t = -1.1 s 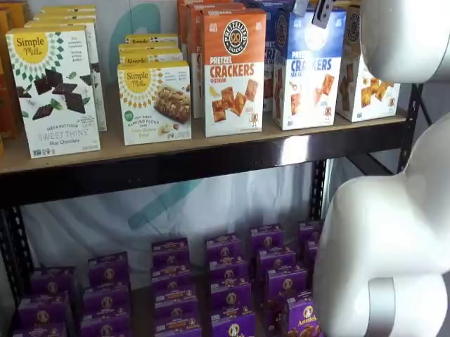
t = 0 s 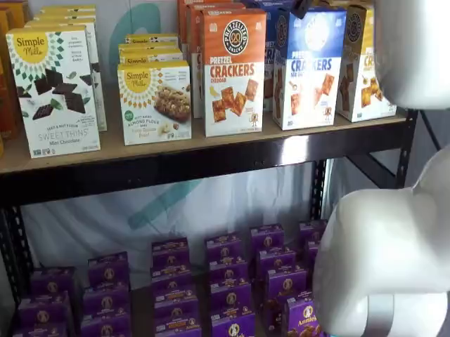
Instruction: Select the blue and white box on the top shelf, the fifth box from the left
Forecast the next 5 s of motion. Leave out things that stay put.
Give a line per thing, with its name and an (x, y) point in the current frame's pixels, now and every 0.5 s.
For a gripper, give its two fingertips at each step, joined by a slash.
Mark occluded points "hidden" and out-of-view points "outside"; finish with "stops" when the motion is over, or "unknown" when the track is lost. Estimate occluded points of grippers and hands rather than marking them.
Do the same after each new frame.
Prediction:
blue and white pretzel crackers box: (309, 67) (309, 67) (309, 67) (309, 67) (309, 67) (309, 67) (309, 67) (309, 67) (310, 67) (316, 73) (328, 87)
robot gripper: (297, 17)/(284, 1) (301, 15)/(288, 1) (308, 16)/(294, 2) (310, 22)/(296, 7) (309, 32)/(297, 16) (309, 38)/(299, 24) (309, 41)/(301, 30) (308, 42)/(301, 32) (308, 40)/(302, 31) (315, 43)/(308, 34) (328, 57)/(320, 47)

